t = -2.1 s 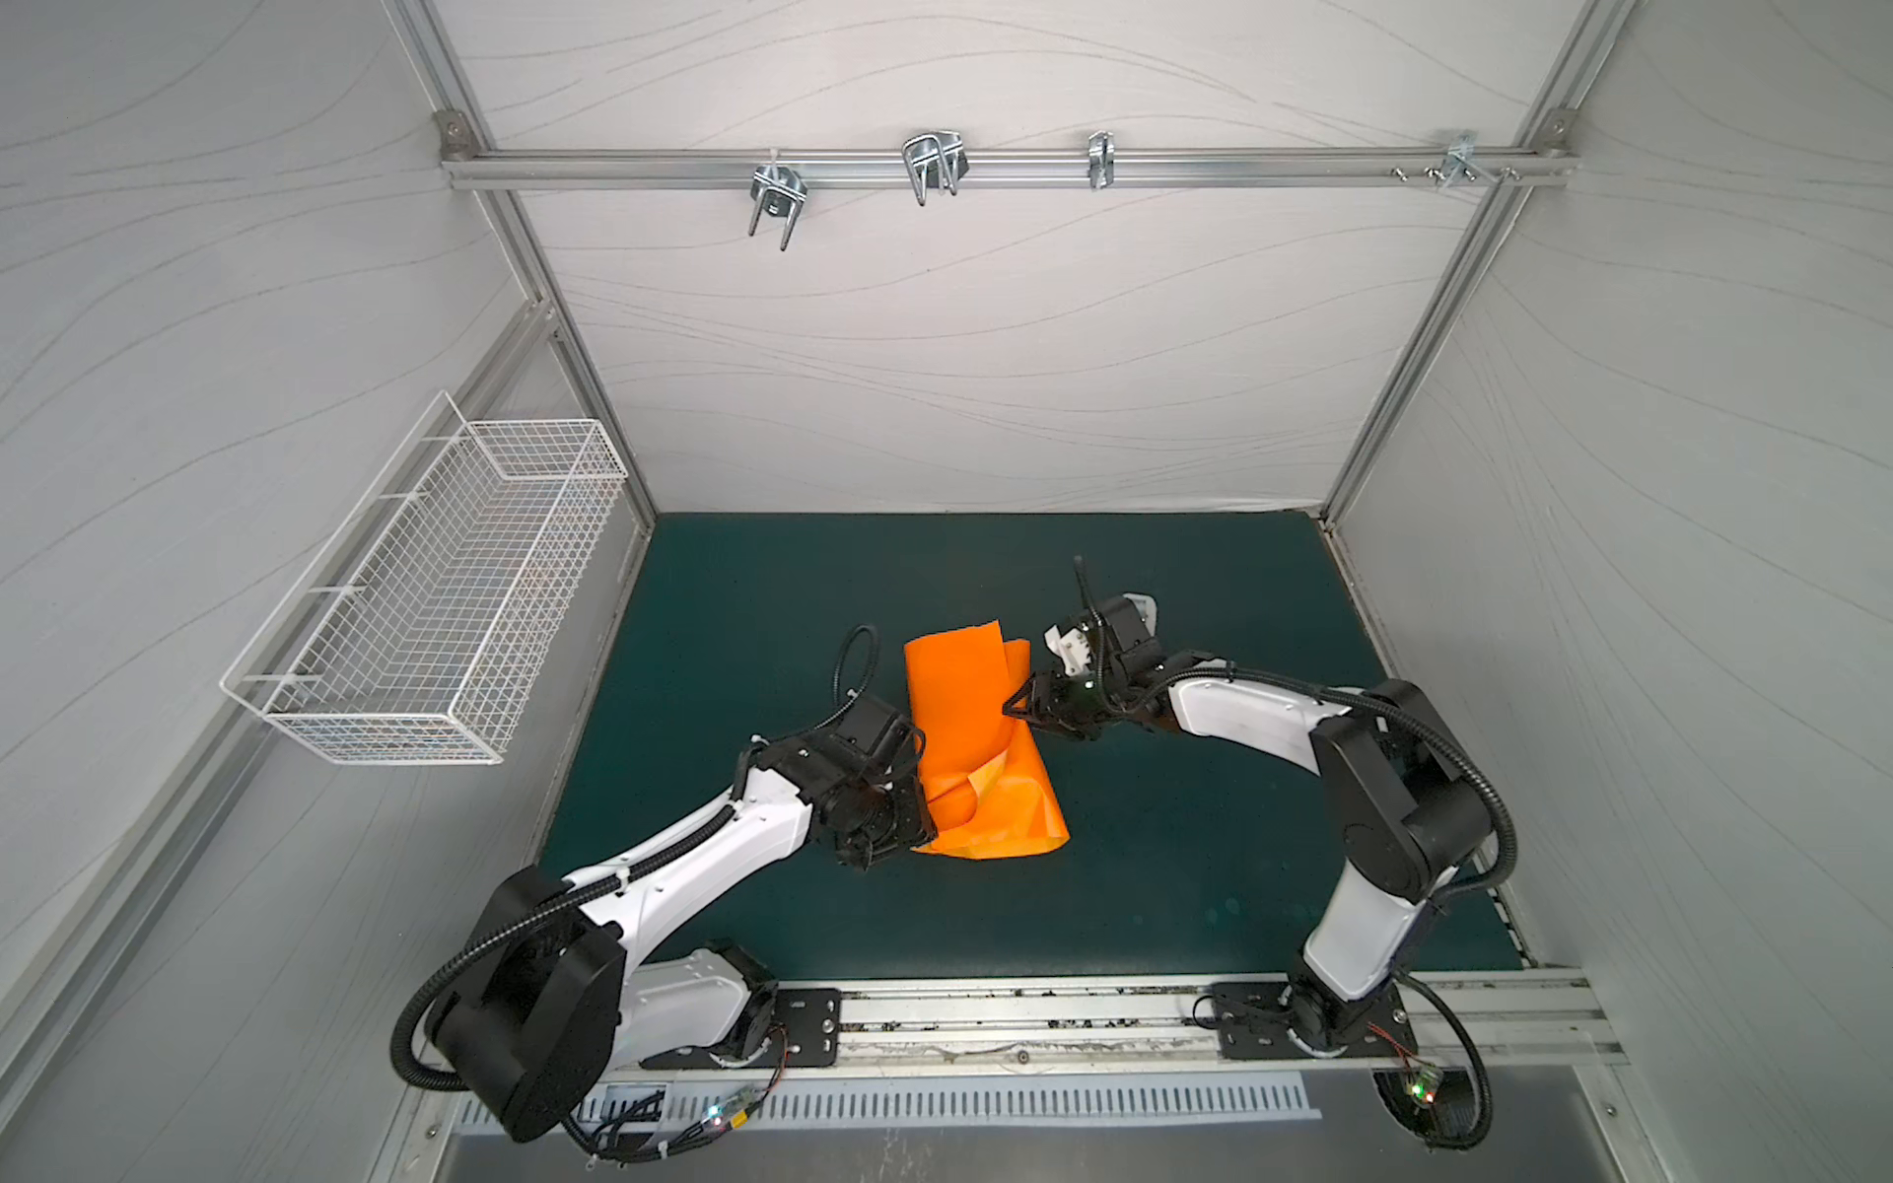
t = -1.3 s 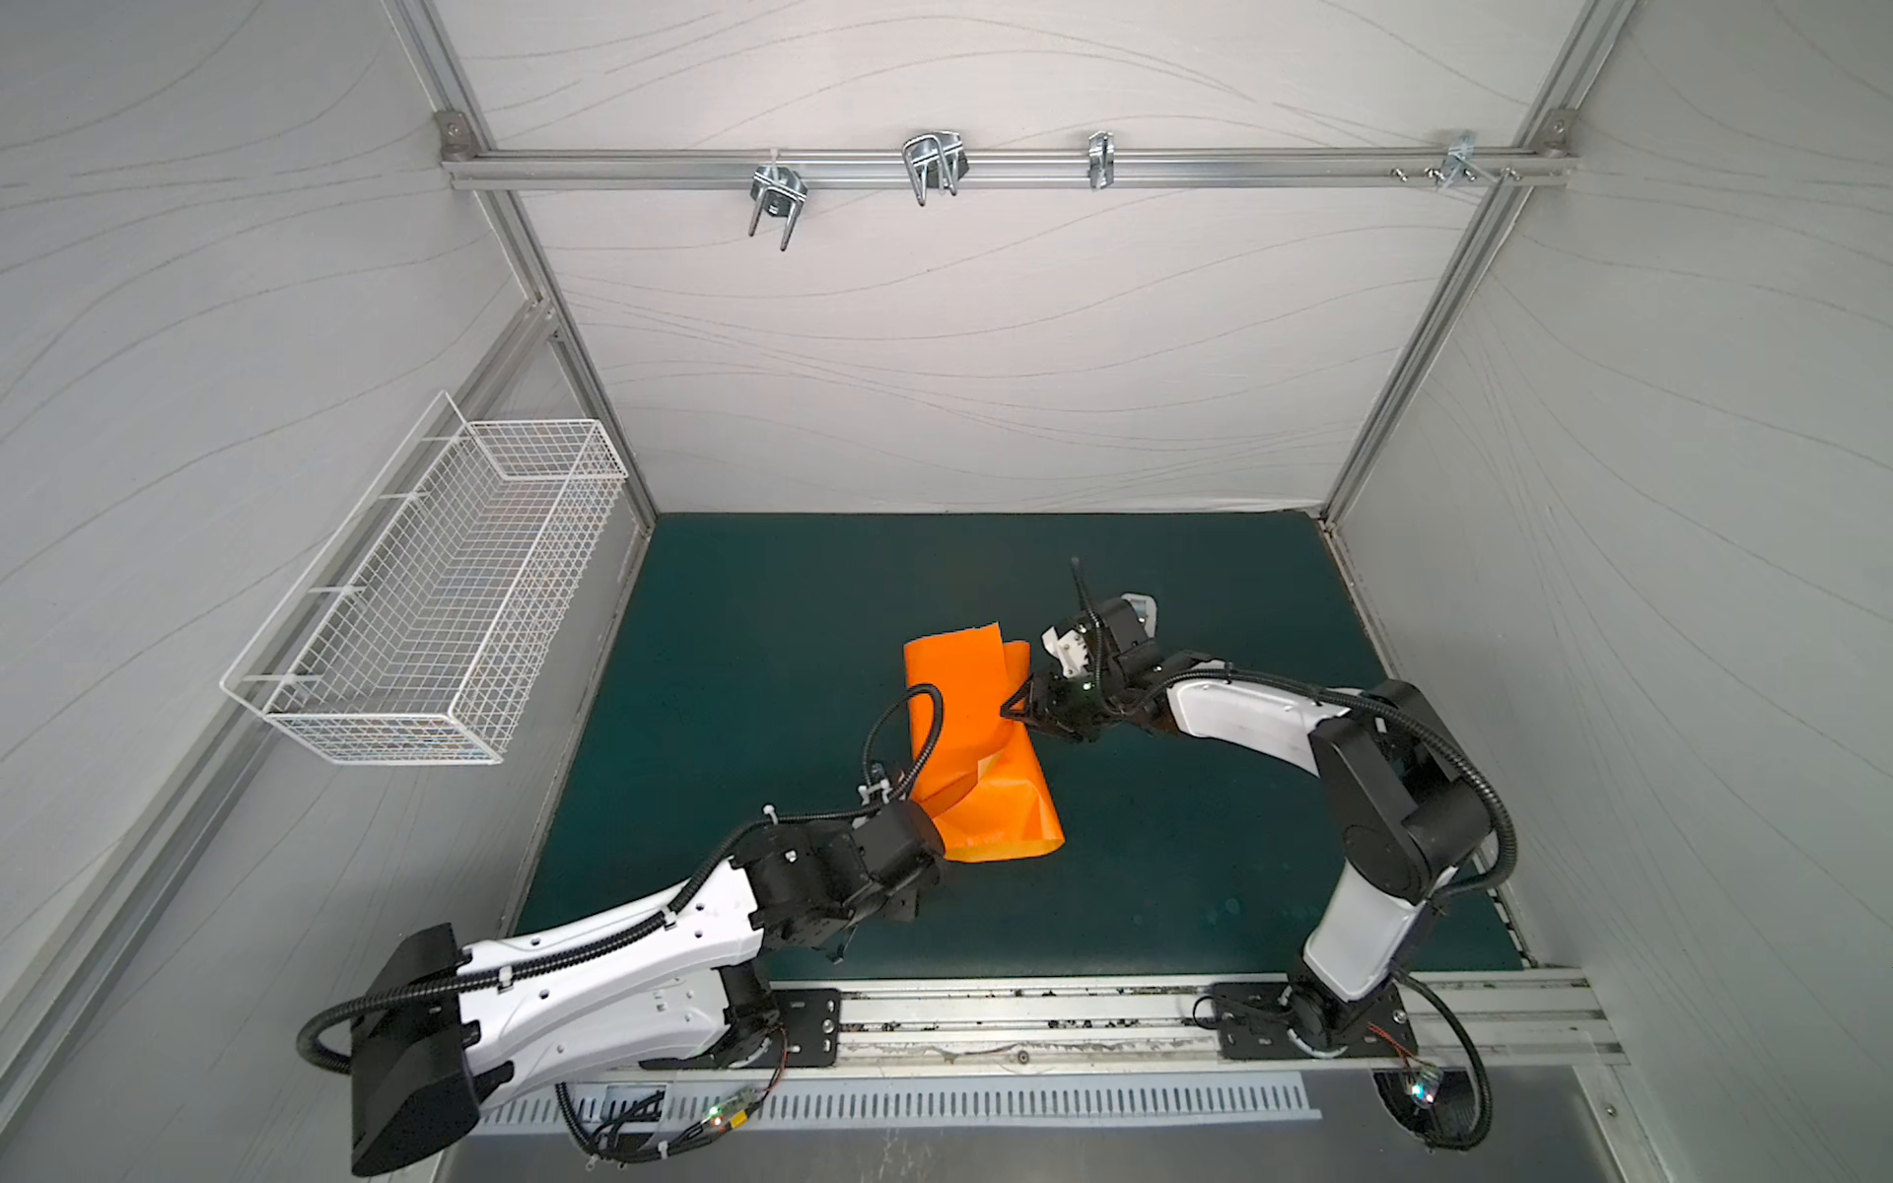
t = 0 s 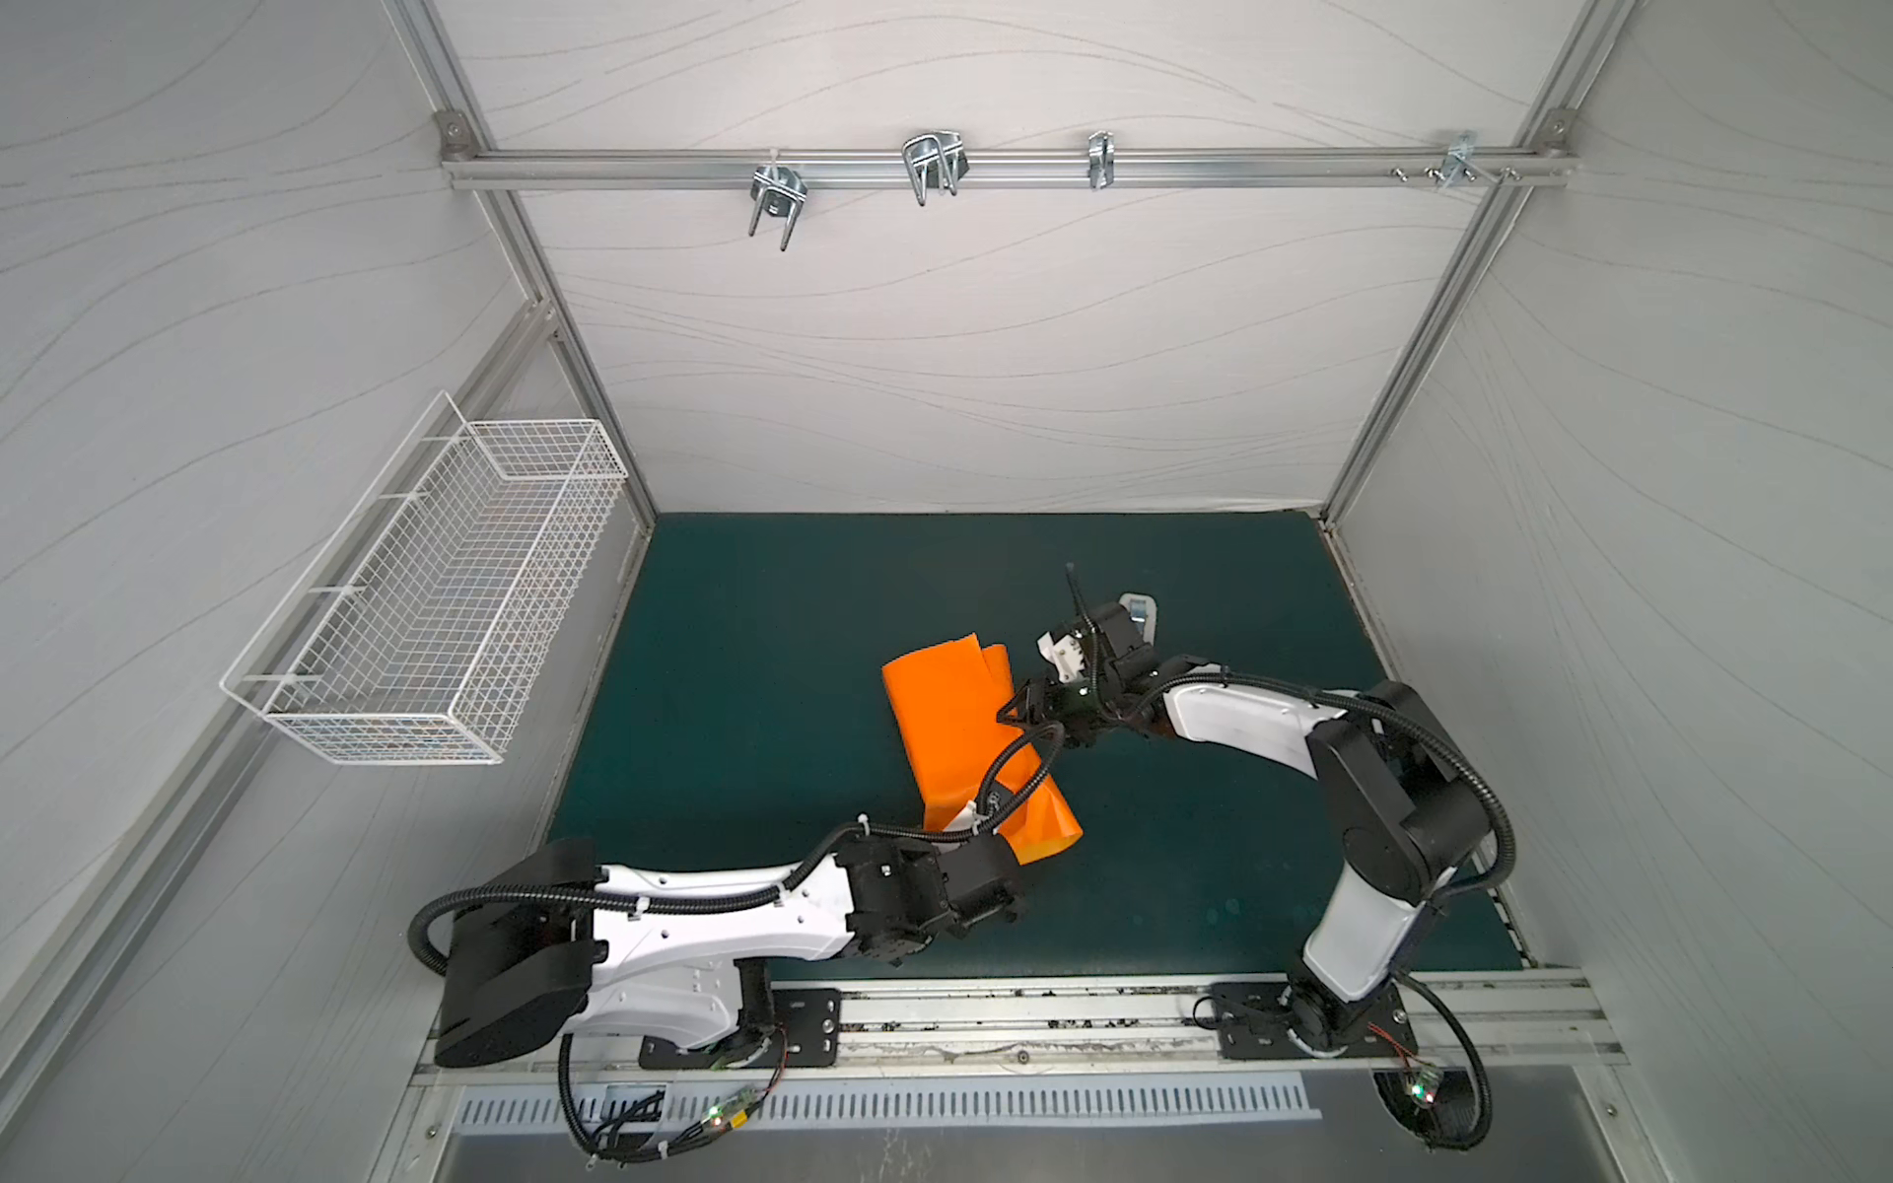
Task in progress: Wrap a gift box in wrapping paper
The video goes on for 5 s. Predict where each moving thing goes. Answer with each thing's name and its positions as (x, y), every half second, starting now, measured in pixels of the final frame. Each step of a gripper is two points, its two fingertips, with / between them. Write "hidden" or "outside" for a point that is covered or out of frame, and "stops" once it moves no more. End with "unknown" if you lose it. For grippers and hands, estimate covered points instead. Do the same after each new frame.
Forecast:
left gripper: (1003, 896)/(1012, 884) (933, 807)/(936, 791) (930, 765)/(930, 749) (950, 744)/(948, 729) (956, 742)/(956, 728) (957, 742)/(959, 729) stops
right gripper: (997, 713)/(1000, 722) (997, 713)/(1000, 722) (995, 715)/(998, 723) (999, 716)/(1002, 725) (1008, 717)/(1011, 725) (1035, 706)/(1038, 715) (1055, 701)/(1058, 710) (1052, 716)/(1055, 725) (1041, 719)/(1044, 728) (1035, 725)/(1038, 733) (1047, 713)/(1050, 722)

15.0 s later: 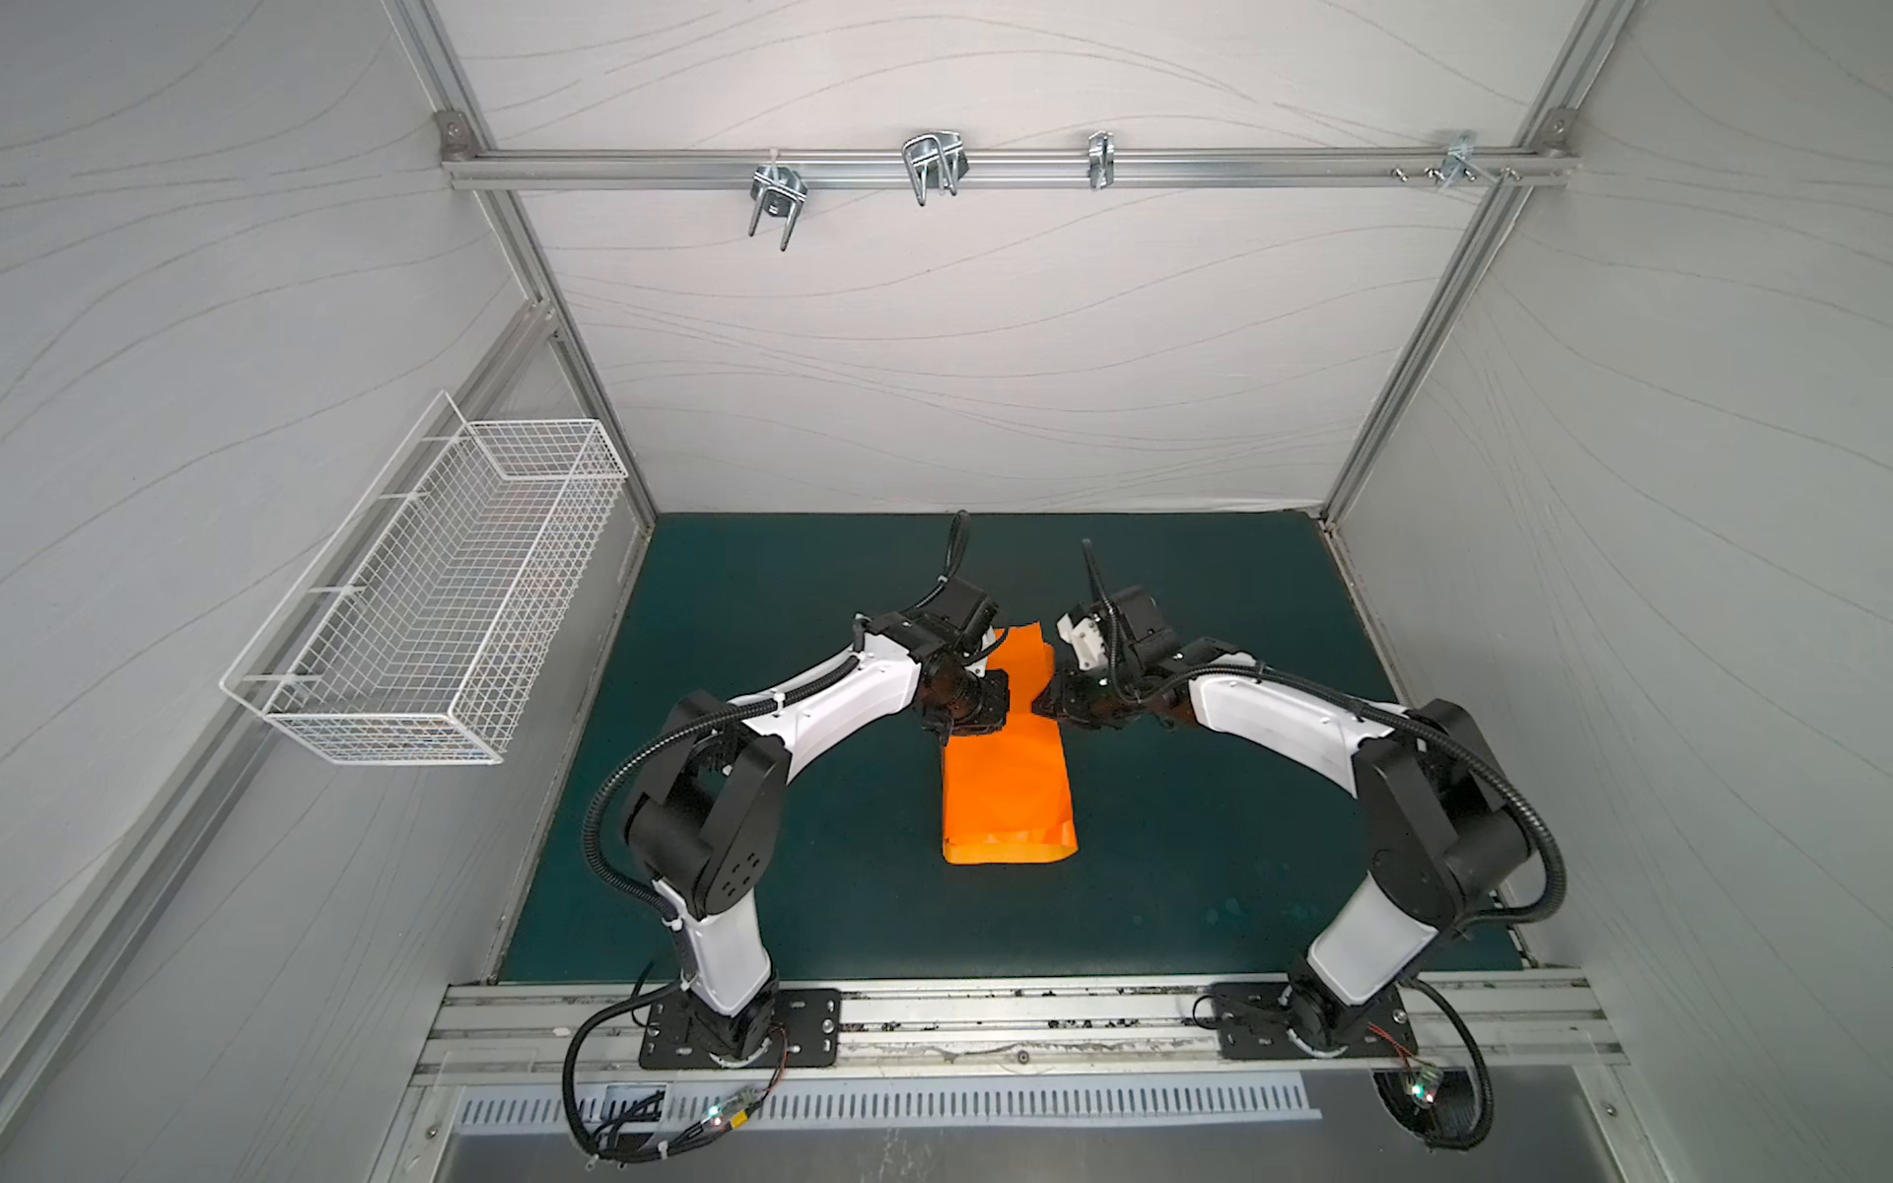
piece of clear tape: hidden (1136, 630) (1136, 630) (1136, 630) (1136, 630) (1136, 630) (1136, 631) (1136, 636) (1133, 647) (1130, 664) (1127, 676)
right gripper: (1032, 704)/(1035, 713) (1162, 615)/(1162, 630) (1146, 620)/(1148, 632) (1138, 623)/(1141, 635) (1132, 626)/(1135, 638) (1131, 629)/(1133, 639) (1132, 634)/(1132, 639) (1130, 638)/(1130, 644) (1130, 650)/(1130, 656) (1127, 667)/(1127, 673) (1127, 668)/(1127, 674)

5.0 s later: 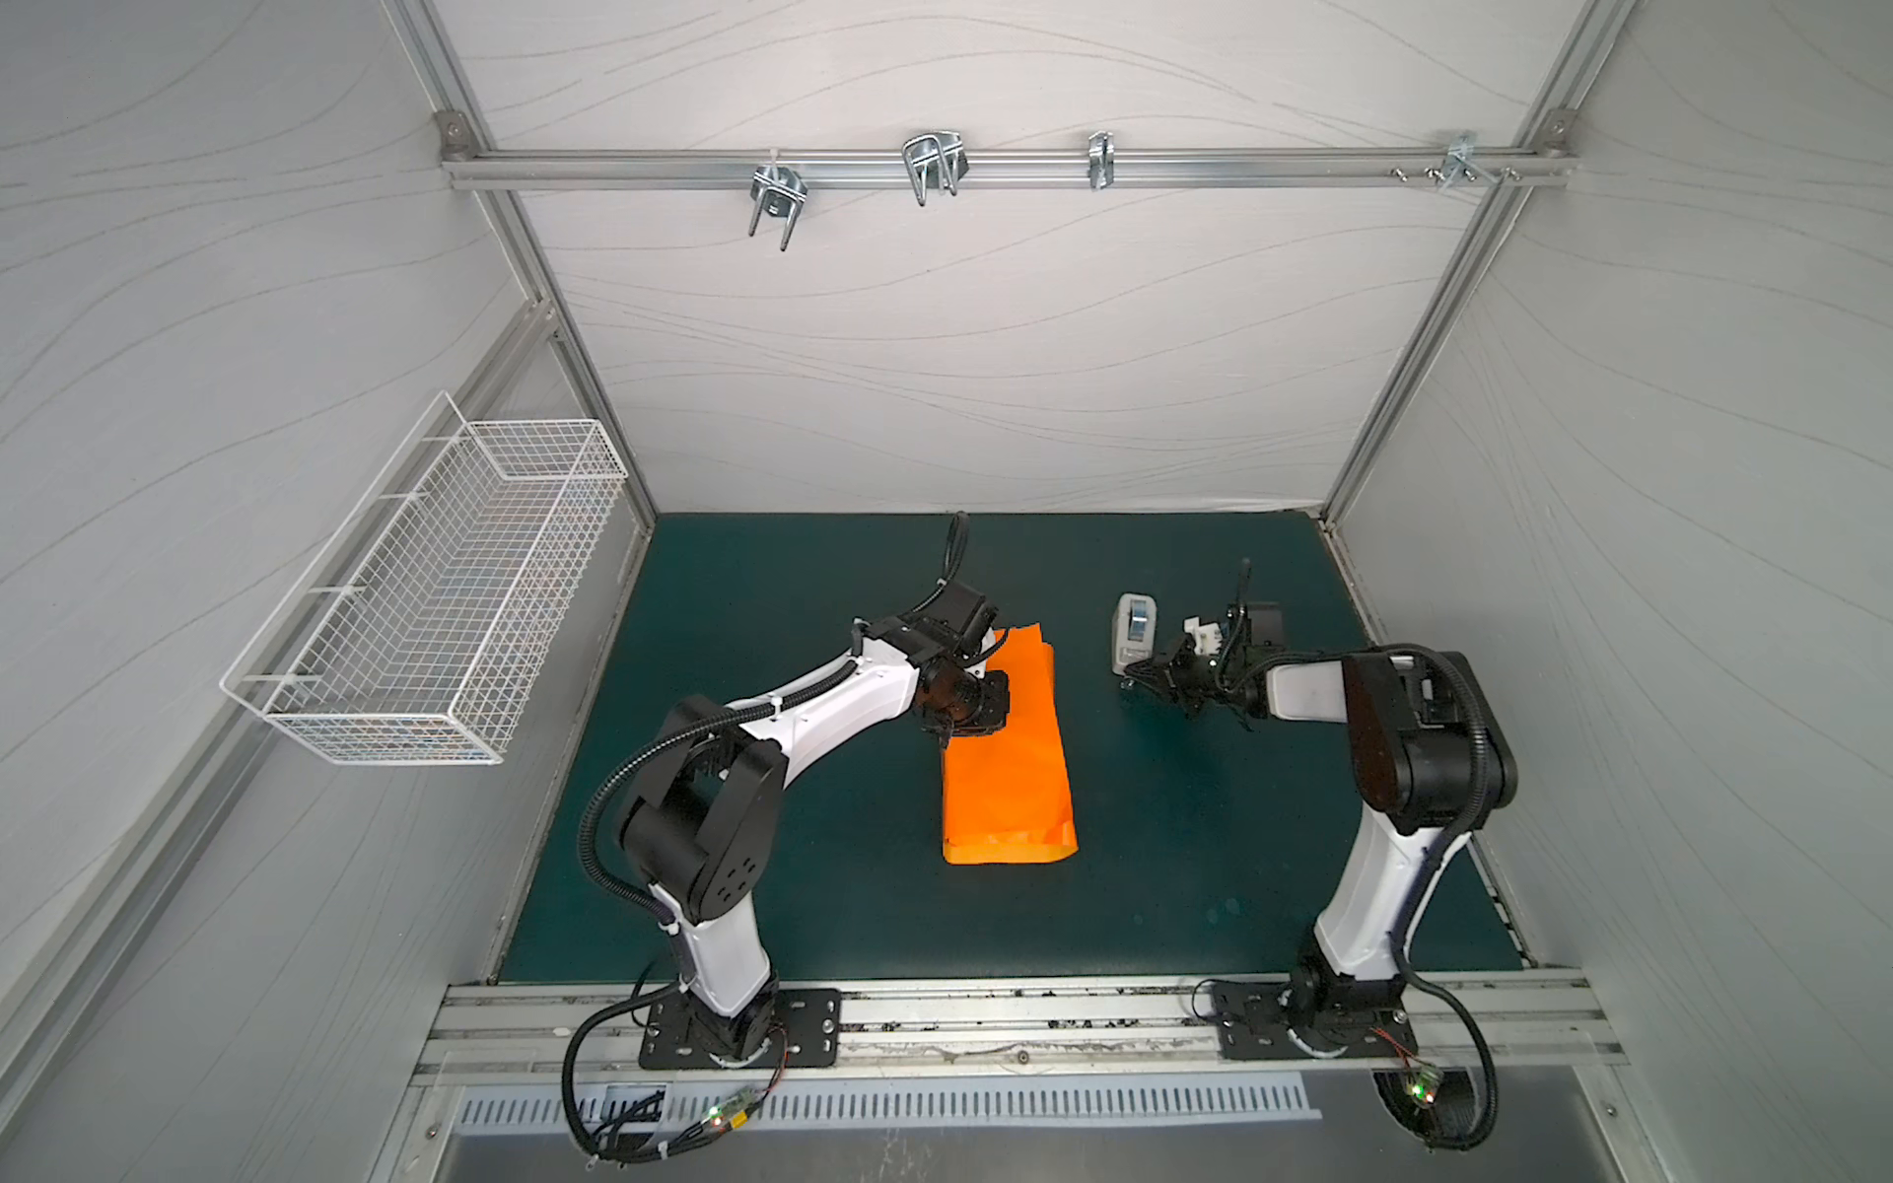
piece of clear tape: (1127, 677) (1123, 684) (1116, 691) (1083, 705) (1068, 712) (1061, 703) (1052, 698) (1044, 693) stops
right gripper: (1127, 668)/(1127, 674) (1120, 673)/(1120, 679) (1113, 676)/(1113, 682) (1078, 687)/(1078, 693) (1060, 694)/(1060, 700) (1047, 681)/(1047, 687) (1041, 678)/(1041, 685) (1037, 679)/(1037, 687) (1032, 680)/(1032, 689) (1032, 686)/(1035, 696) (1039, 687)/(1042, 702)

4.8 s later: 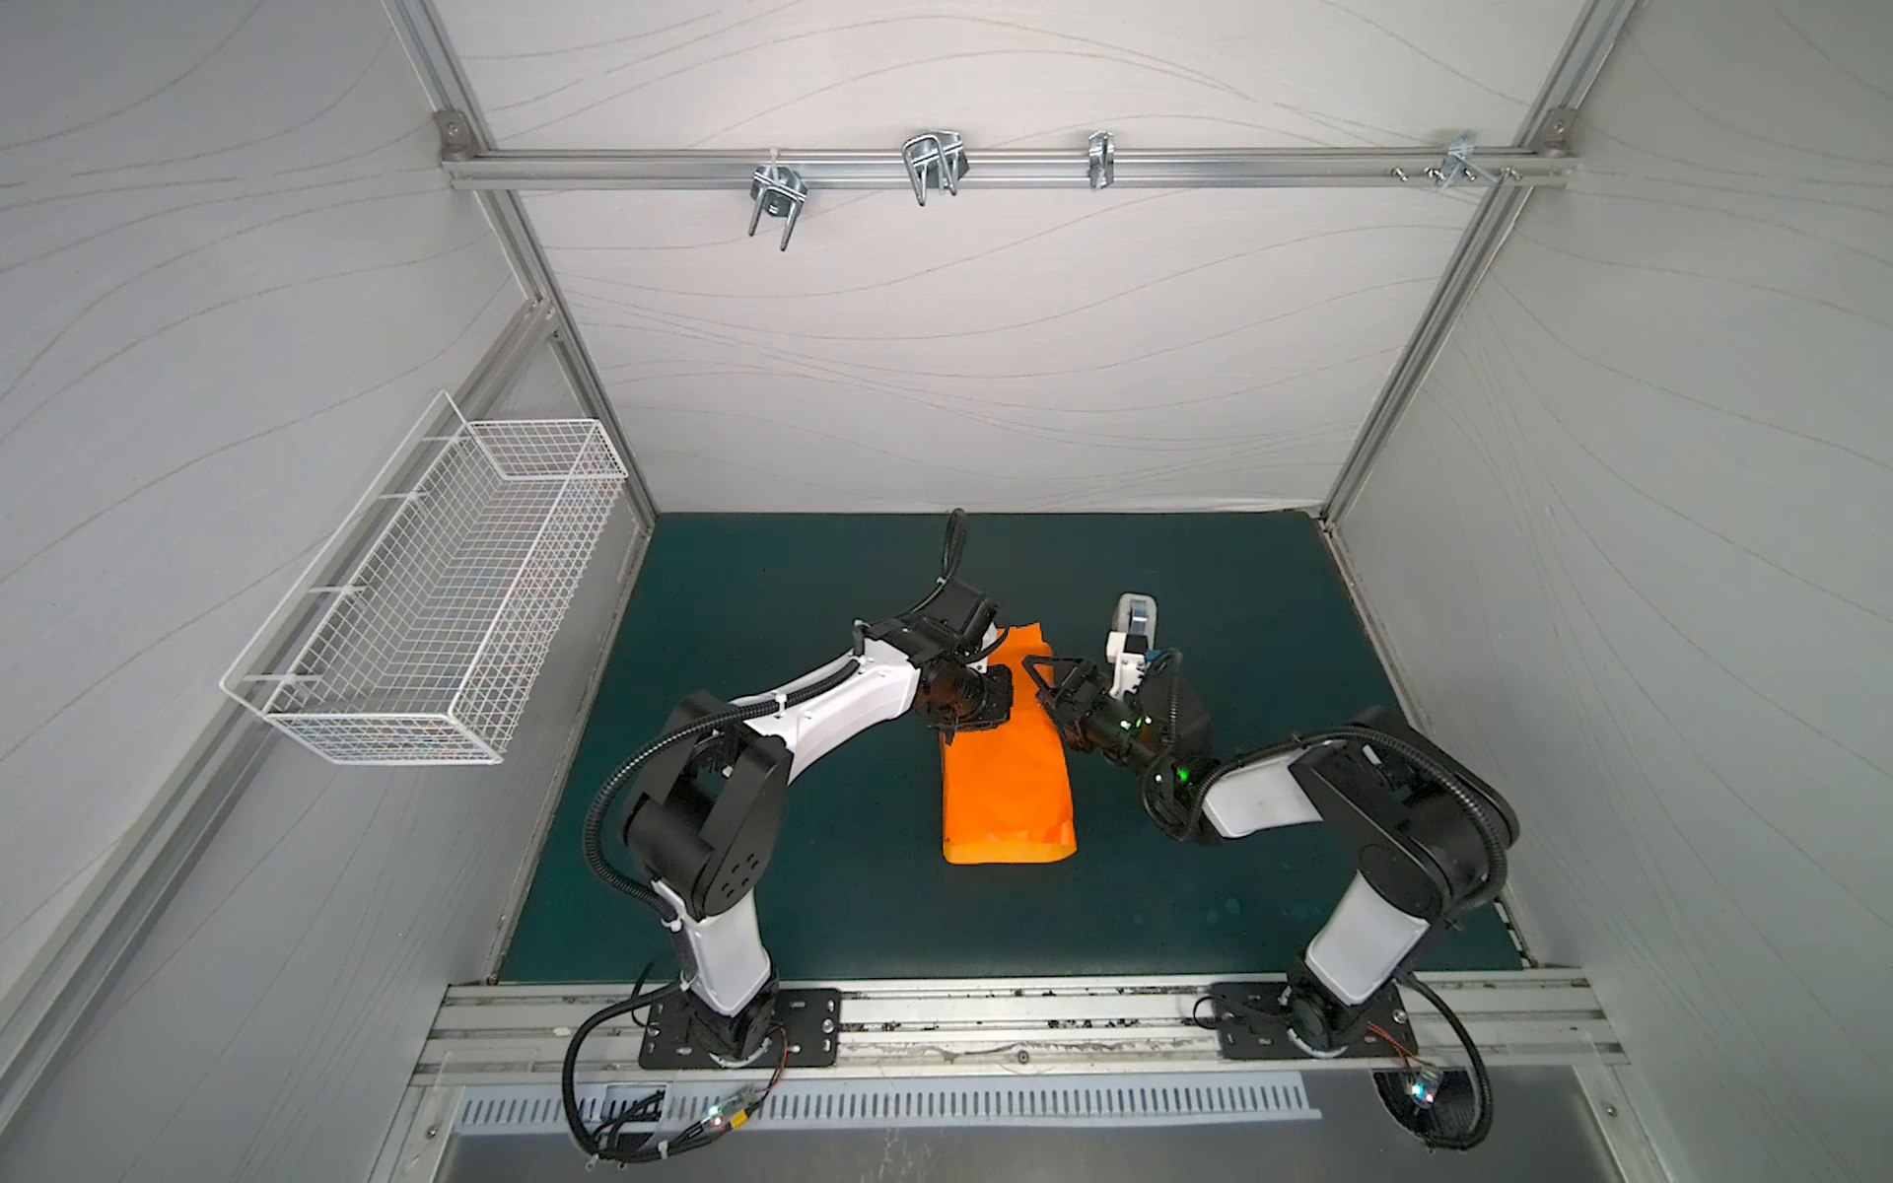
right gripper: (1035, 686)/(1038, 701) (1044, 689)/(1047, 704) (1052, 655)/(1054, 666) (1052, 639)/(1053, 647) (1026, 686)/(1029, 693) (1028, 687)/(1030, 696) (1033, 693)/(1036, 702) (1040, 698)/(1043, 704) (1051, 696)/(1054, 704) stops

